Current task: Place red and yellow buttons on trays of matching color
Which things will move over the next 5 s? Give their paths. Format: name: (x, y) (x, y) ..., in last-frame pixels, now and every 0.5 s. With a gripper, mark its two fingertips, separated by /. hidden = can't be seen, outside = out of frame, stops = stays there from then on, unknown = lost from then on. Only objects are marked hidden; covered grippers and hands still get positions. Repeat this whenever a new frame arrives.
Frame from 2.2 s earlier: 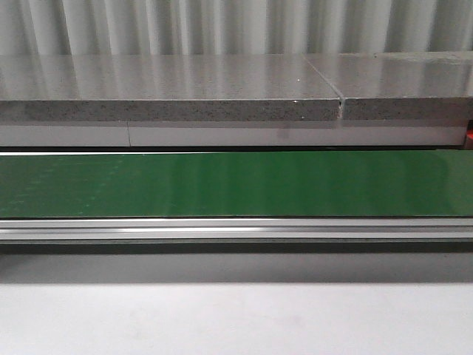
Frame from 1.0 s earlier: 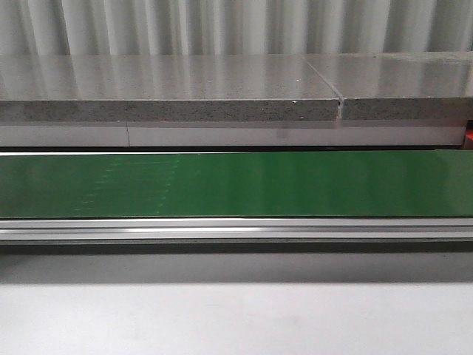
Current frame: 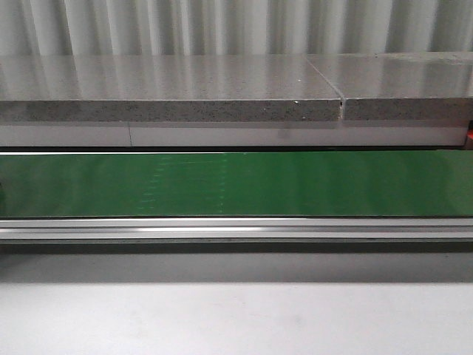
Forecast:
red mushroom push button: hidden (5, 157) (22, 153) (48, 152) (77, 152) (107, 152) (135, 152) (161, 152) (190, 151) (218, 151) (248, 151)

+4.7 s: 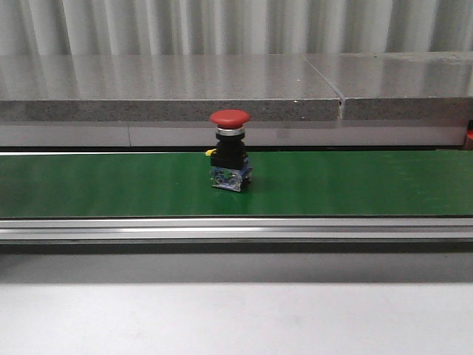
red mushroom push button: (230, 151) (260, 151) (291, 150) (321, 150) (350, 149) (378, 149) (407, 149) (437, 149) (463, 148) hidden hidden
yellow mushroom push button: hidden hidden hidden (20, 155) (46, 155) (74, 155) (102, 154) (130, 154) (160, 154) (192, 153) (222, 153)

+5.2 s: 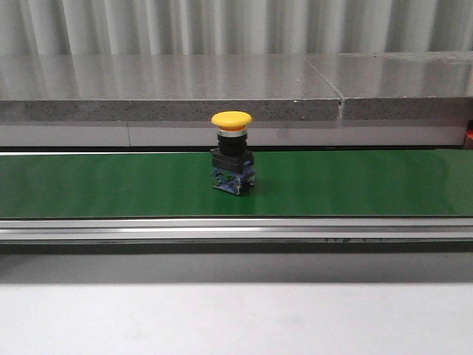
yellow mushroom push button: (233, 153) (261, 153) (289, 153) (317, 152) (345, 152) (376, 152) (407, 152) (438, 151) (463, 151) hidden hidden
black robot gripper: outside outside outside outside outside outside outside (430, 164)/(461, 156) (443, 164)/(468, 157) outside outside

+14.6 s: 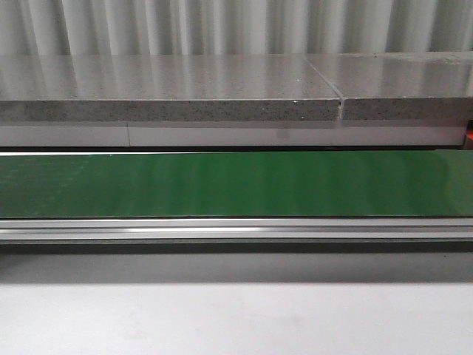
red mushroom push button: hidden hidden hidden hidden (6, 159) (25, 156) (52, 155) (82, 155) (111, 155) (140, 155) (168, 154)

